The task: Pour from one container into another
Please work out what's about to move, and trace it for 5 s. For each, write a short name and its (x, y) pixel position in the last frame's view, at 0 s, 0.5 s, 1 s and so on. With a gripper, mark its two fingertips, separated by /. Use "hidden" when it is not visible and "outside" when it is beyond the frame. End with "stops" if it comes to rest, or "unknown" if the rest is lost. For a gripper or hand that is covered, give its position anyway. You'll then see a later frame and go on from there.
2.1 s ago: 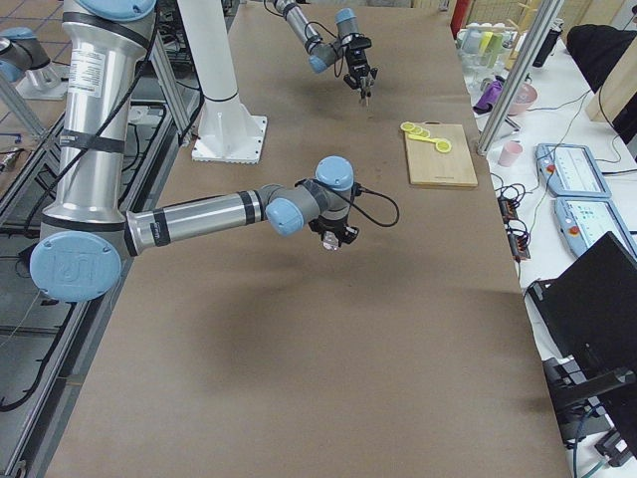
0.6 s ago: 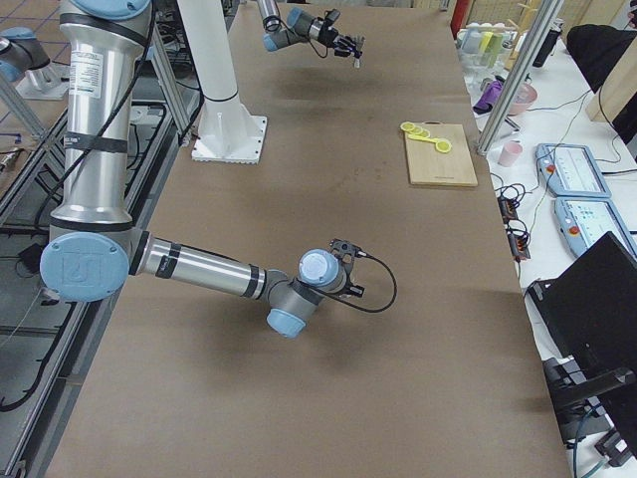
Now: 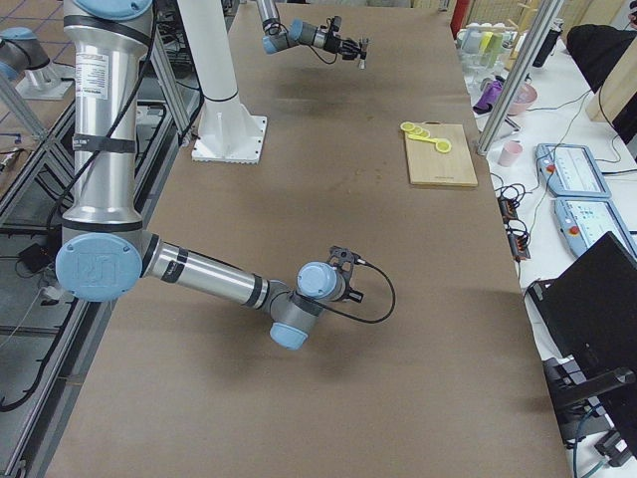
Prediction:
metal jigger: (363, 54) (373, 53) (383, 51) (387, 51) (385, 53) (381, 58) (377, 63) (375, 66) stops
robot's left gripper: (366, 58)/(366, 60) (375, 53)/(376, 56) (388, 53)/(389, 56) (388, 54)/(390, 56) (386, 56)/(388, 58) (382, 63)/(384, 65) (378, 68)/(380, 70) (377, 69)/(379, 71) (377, 69)/(379, 71) (374, 67)/(380, 73) (371, 63)/(379, 73)
robot's right gripper: (339, 290)/(353, 295) (339, 288)/(353, 293) (339, 286)/(353, 292) (339, 287)/(352, 292) (340, 287)/(354, 293) (343, 288)/(356, 295) (335, 288)/(359, 299) (331, 285)/(356, 298) (323, 288)/(348, 302) (319, 293)/(344, 310) (308, 299)/(330, 321)

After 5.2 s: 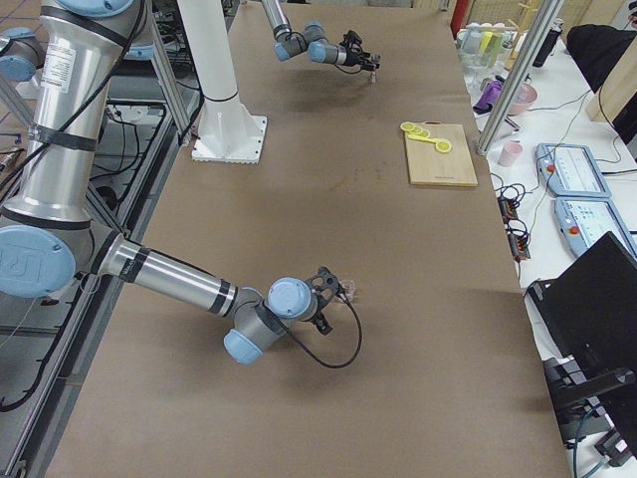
robot's left gripper: (370, 59)/(379, 69) (370, 53)/(378, 63) (370, 42)/(377, 54) (369, 41)/(372, 55) (363, 53)/(358, 68) (361, 58)/(350, 71) (369, 48)/(355, 58) (387, 33)/(374, 41) (389, 8)/(381, 16) (377, 1)/(372, 8) outside/(360, 4)
robot's right gripper: (306, 299)/(325, 324) (307, 298)/(321, 326) (315, 303)/(319, 335) (312, 301)/(309, 334) (310, 304)/(305, 338) (310, 301)/(305, 335) (314, 296)/(310, 330) stops

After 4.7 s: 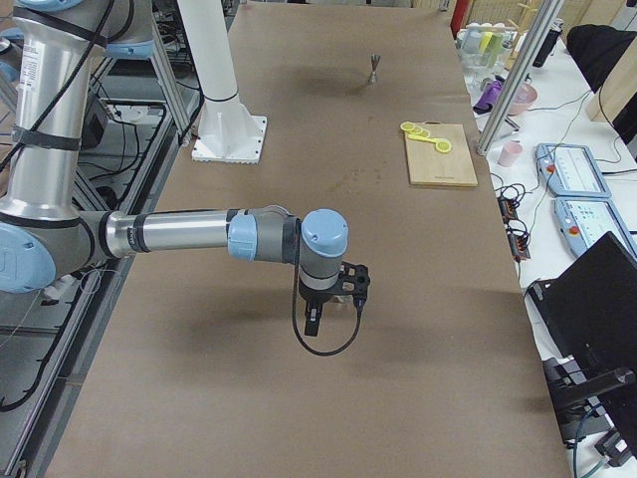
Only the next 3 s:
robot's left gripper: (373, 0)/(368, 8) outside/(354, 1) outside stops

